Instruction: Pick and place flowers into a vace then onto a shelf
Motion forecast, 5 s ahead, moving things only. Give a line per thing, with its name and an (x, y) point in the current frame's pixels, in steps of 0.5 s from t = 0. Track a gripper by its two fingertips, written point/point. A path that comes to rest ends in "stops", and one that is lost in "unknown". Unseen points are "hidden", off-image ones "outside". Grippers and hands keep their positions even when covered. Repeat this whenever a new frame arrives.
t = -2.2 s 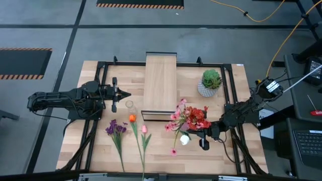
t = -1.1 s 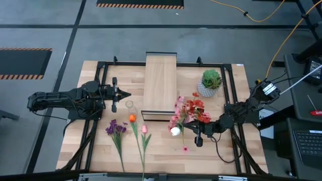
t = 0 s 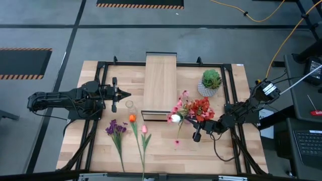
white tulip: (182, 119) (182, 118) (183, 120) (180, 125) (176, 136) (180, 141) (180, 145) (185, 149) (187, 151) (188, 153) (188, 154)
red flower bunch: (200, 110) (200, 110) (199, 111) (194, 112) (194, 114) stops
pink flower spray: (180, 112) (180, 110) (180, 109) (178, 108) (180, 105) stops
robot's right gripper: (184, 118)/(184, 118) (184, 118)/(184, 118) (186, 118)/(186, 118) (180, 126)/(180, 126) (176, 135)/(176, 135) (182, 142)/(182, 142) (181, 147)/(181, 147) (187, 149)/(187, 149) (188, 149)/(188, 149) (189, 152)/(191, 148) (188, 154)/(191, 149)

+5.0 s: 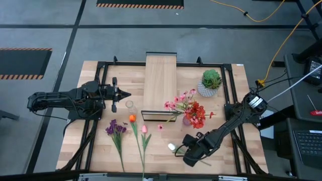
robot's right gripper: (188, 154)/(191, 149) (184, 158)/(185, 154) (185, 159)/(186, 157) (184, 161)/(184, 161) (187, 160)/(187, 160) (187, 162)/(187, 162) (185, 158)/(185, 158) (184, 159)/(186, 155) (185, 159)/(188, 152) (185, 156)/(189, 148) (185, 154)/(189, 146)

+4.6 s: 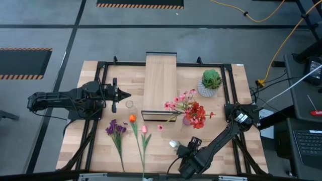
white tulip: (189, 153) (189, 153) (189, 153) (189, 153) (189, 153) (191, 151) (195, 139) (207, 124) (214, 110) (215, 103) (215, 100)
robot's right gripper: (185, 156)/(188, 148) (185, 154)/(188, 147) (184, 154)/(187, 149) (185, 154)/(185, 154) (185, 153)/(185, 153) (188, 146)/(188, 146) (190, 136)/(191, 135) (205, 124)/(205, 123) (213, 112)/(213, 112) (214, 99)/(214, 99) (213, 95)/(213, 95)

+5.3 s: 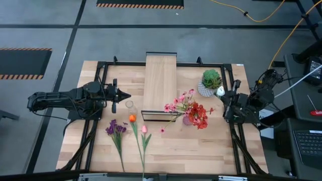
white tulip: (216, 98) (212, 102) (212, 107) (209, 109) (205, 109) (200, 110) (195, 111) (195, 112) (194, 112) (195, 112) (199, 111)
robot's right gripper: (214, 94)/(214, 94) (211, 101)/(211, 101) (211, 106)/(211, 106) (207, 108)/(207, 108) (203, 108)/(203, 108) (199, 109)/(199, 109) (195, 111)/(195, 111) (193, 112)/(193, 112) (193, 113)/(194, 109) (193, 115)/(195, 108) (199, 113)/(201, 106)

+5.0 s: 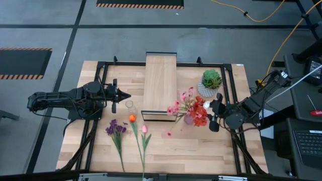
robot's left gripper: (131, 96)/(131, 96) (131, 96)/(131, 96) (131, 96)/(131, 96) (131, 96)/(131, 96) (131, 94)/(131, 97) (132, 90)/(132, 98) (136, 95)/(137, 103) (136, 116)/(138, 125) (117, 137)/(123, 142) (114, 144)/(122, 146) (117, 147)/(124, 148)
robot's right gripper: (199, 113)/(201, 106) (200, 117)/(201, 110) (206, 113)/(206, 106) (212, 107)/(213, 103) (211, 103)/(211, 102) (204, 109)/(204, 109) (202, 112)/(202, 112) (202, 113)/(202, 113) (202, 114)/(202, 114) stops

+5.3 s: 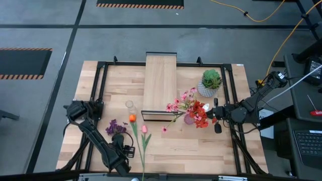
purple flower bunch: (117, 139) (117, 139) (117, 138) (121, 138) (125, 138) (131, 140) (135, 138) (135, 116) (149, 121) (143, 114) (131, 102)
robot's left gripper: (117, 146)/(125, 147) (116, 144)/(123, 145) (117, 145)/(124, 146) (120, 146)/(122, 147) (122, 148)/(122, 148) (126, 149)/(126, 150) (129, 144)/(129, 145) (128, 117)/(128, 117) (142, 121)/(142, 122) (147, 120)/(147, 120) (135, 103)/(135, 104)

